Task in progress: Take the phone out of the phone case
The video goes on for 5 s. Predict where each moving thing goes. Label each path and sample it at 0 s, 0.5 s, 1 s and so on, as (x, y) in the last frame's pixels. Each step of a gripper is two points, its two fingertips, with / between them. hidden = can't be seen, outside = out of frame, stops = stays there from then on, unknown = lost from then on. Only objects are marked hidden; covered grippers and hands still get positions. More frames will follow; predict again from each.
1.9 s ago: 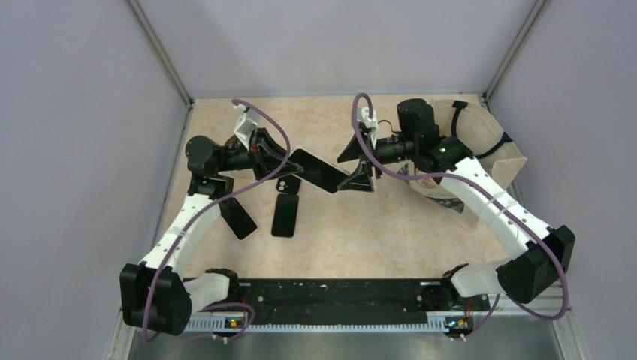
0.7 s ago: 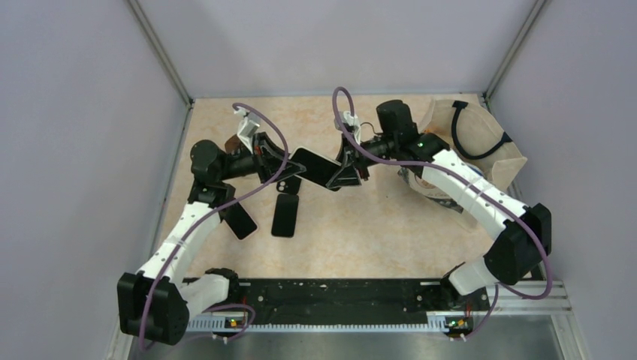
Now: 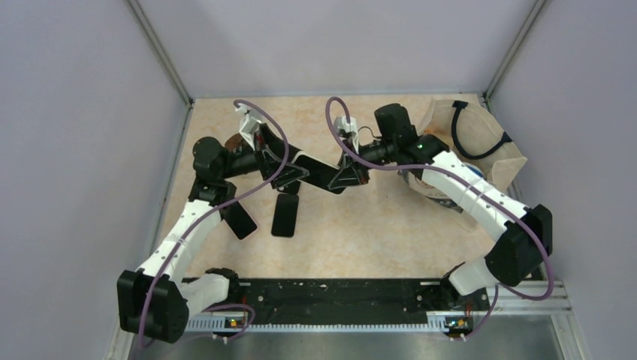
black phone in pale case: (318, 172) (320, 178) (321, 183) (320, 186) (318, 188) (322, 186) (328, 180) (331, 178) (331, 181) stops
robot's left gripper: (305, 153)/(309, 170) (314, 156)/(315, 160) (317, 165)/(317, 167) (319, 175)/(318, 176) (323, 173)/(323, 173) (311, 164)/(312, 163) (295, 173)/(301, 194) (311, 185)/(313, 205) (315, 182)/(316, 193) (316, 191)/(315, 195) (317, 194)/(315, 200)
robot's right gripper: (328, 185)/(328, 183) (331, 185)/(331, 183) (332, 191)/(333, 189) (339, 193)/(339, 190) (338, 190)/(338, 187) (337, 192)/(337, 189) (347, 186)/(347, 183) (345, 185)/(345, 183) (344, 186)/(344, 184) (343, 189)/(343, 186) (345, 195)/(344, 192)

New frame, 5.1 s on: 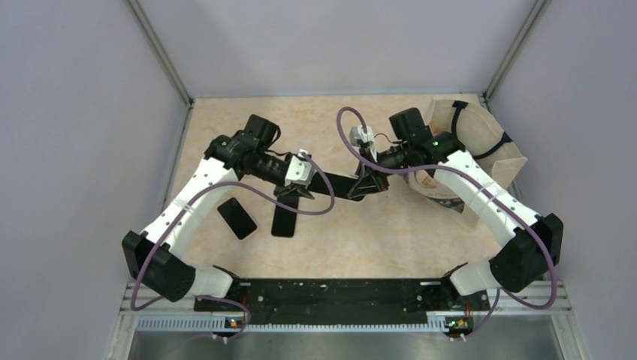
black phone in pale case: (334, 185) (335, 186) (334, 189) (331, 193) (332, 193) (332, 192) (331, 187) (328, 174) (325, 165) (329, 171) (329, 178)
robot's left gripper: (318, 192)/(316, 197) (316, 189)/(314, 194) (316, 192)/(314, 196) (313, 171)/(310, 193) (304, 169)/(302, 199) (307, 170)/(308, 201) (331, 186)/(331, 188) (322, 174)/(323, 177) (319, 163)/(319, 166) (316, 150)/(320, 168) (319, 172)/(320, 195)
robot's right gripper: (346, 194)/(346, 192) (346, 195)/(346, 193) (347, 202)/(347, 200) (342, 202)/(342, 200) (344, 202)/(344, 199) (345, 200)/(345, 197) (344, 197)/(344, 194) (344, 186)/(348, 160) (341, 170)/(341, 155) (343, 172)/(343, 170) (342, 180)/(342, 178)

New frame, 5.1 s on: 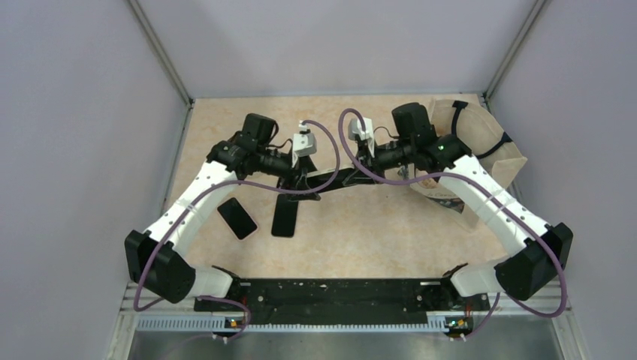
black phone in pale case: (329, 179) (331, 183) (330, 187) (330, 187) (329, 191) (329, 194) (328, 195) (326, 196) (326, 196) (324, 195) (318, 187)
robot's left gripper: (320, 178)/(320, 197) (322, 190)/(322, 193) (321, 194)/(321, 197) (322, 196)/(323, 200) (320, 200)/(320, 203) (318, 201)/(318, 207) (315, 201)/(315, 207) (314, 200)/(314, 206) (314, 200)/(314, 205) (316, 204)/(315, 208) (304, 193)/(305, 197)
robot's right gripper: (343, 181)/(343, 179) (343, 184)/(344, 175) (342, 184)/(342, 168) (339, 178)/(338, 174) (338, 180)/(337, 178) (340, 183)/(339, 182) (340, 187)/(338, 186) (340, 188)/(339, 187) (339, 189)/(338, 188) (337, 171)/(335, 163) (350, 180)/(353, 153)

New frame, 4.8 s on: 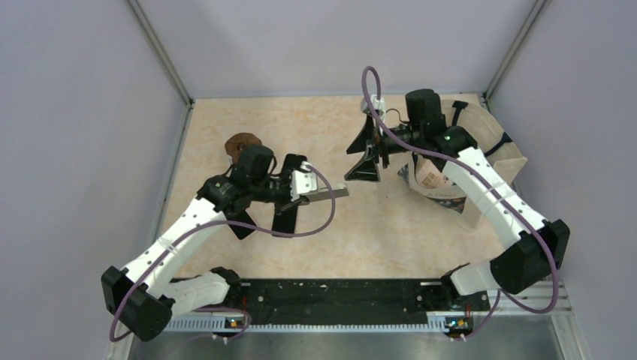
black phone in pale case: (320, 195) (317, 178) (323, 175) (324, 177) (324, 178) (324, 183) (323, 202) (324, 214) (324, 220) (325, 227) (331, 246)
robot's left gripper: (308, 198)/(309, 202) (309, 190)/(310, 194) (317, 190)/(317, 193) (317, 192)/(317, 196) (317, 191)/(318, 195) (319, 197)/(318, 200) (317, 215)/(316, 218) (319, 224)/(318, 228) (320, 231)/(318, 236) (320, 239)/(317, 245) (323, 248)/(321, 251)
robot's right gripper: (345, 176)/(347, 152) (353, 191)/(354, 163) (346, 194)/(344, 171) (340, 189)/(338, 176) (340, 187)/(338, 180) (342, 192)/(341, 190) (344, 215)/(342, 212) (348, 226)/(345, 223) (350, 234)/(347, 230) (351, 241)/(348, 237) (338, 229)/(338, 228)

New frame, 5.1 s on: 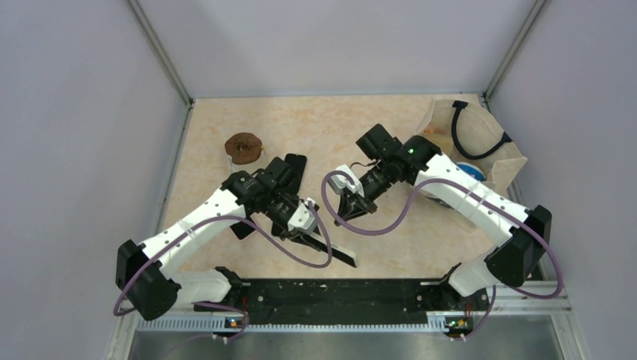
black phone in pale case: (331, 249) (325, 202) (328, 172) (329, 172) (330, 175) (330, 176) (330, 176) (333, 182) (334, 192) (333, 202) (333, 214)
robot's left gripper: (323, 246)/(321, 249) (317, 207)/(317, 211) (320, 181)/(320, 185) (320, 181)/(321, 184) (320, 184)/(321, 187) (321, 184)/(322, 187) (323, 185)/(323, 188) (324, 191)/(324, 194) (326, 200)/(326, 203) (326, 209)/(324, 214) (326, 224)/(323, 229)
robot's right gripper: (336, 225)/(335, 224) (349, 174)/(352, 157) (354, 162)/(361, 141) (357, 185)/(359, 163) (354, 192)/(353, 172) (349, 190)/(347, 177) (348, 184)/(348, 182) (351, 192)/(350, 189) (354, 201)/(353, 198) (354, 214)/(352, 210) (354, 230)/(352, 226)

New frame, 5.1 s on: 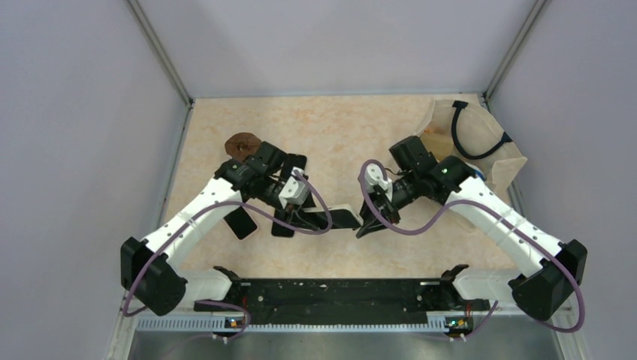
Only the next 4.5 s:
black phone in pale case: (333, 217) (332, 239) (325, 202) (329, 183) (331, 188) (335, 195) (336, 201) (335, 205) (333, 208) (331, 210)
robot's left gripper: (326, 227)/(323, 233) (326, 239)/(324, 243) (316, 206)/(315, 209) (322, 190)/(322, 193) (325, 196)/(325, 199) (329, 205)/(328, 208) (331, 213)/(330, 216) (330, 222)/(329, 225) (331, 227)/(329, 230) (328, 227)/(327, 231)
robot's right gripper: (355, 233)/(353, 229) (349, 216)/(348, 213) (356, 207)/(353, 188) (348, 203)/(346, 193) (349, 203)/(348, 199) (352, 211)/(351, 207) (356, 216)/(354, 212) (354, 219)/(352, 215) (354, 220)/(351, 216) (350, 215)/(348, 212)

